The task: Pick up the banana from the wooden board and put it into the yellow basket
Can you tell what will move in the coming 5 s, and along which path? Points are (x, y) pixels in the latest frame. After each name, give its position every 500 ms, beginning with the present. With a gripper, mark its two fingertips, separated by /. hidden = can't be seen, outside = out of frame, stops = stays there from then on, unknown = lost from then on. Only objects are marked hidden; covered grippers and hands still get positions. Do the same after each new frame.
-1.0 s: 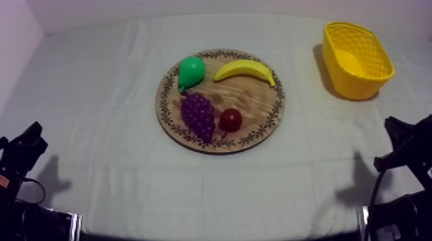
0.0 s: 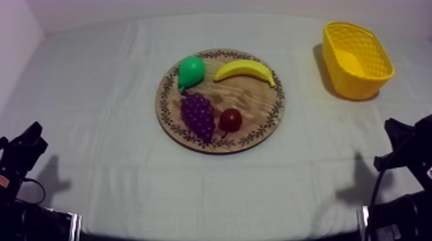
yellow toy banana: (245, 69) (245, 69) (245, 69) (245, 69) (245, 69) (245, 69) (245, 69) (246, 70) (246, 71) (247, 71) (283, 57)
robot's right gripper: (387, 123)/(387, 123) (395, 82)/(396, 82) (357, 8)/(357, 7) (274, 4)/(274, 2) (260, 38)/(261, 34) (265, 56)/(271, 14) (258, 64)/(265, 28) (247, 75)/(251, 43) (243, 84)/(247, 55) (244, 79)/(247, 67) (248, 52)/(253, 41)

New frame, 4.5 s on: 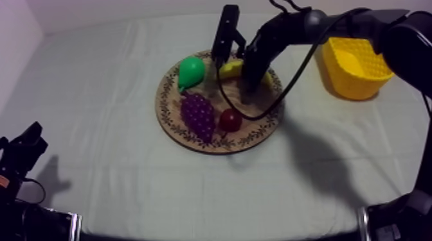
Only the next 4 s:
yellow toy banana: (247, 71) (283, 57) (318, 43) (354, 28) (365, 53) (357, 67) stops
robot's right gripper: (244, 79)/(247, 67) (248, 52)/(253, 41) (300, 11)/(308, 3) (348, 35)/(357, 30) (358, 54)/(373, 47) (360, 50)/(370, 46) (376, 44)/(377, 44) (384, 94)/(384, 94) (386, 125)/(387, 125)

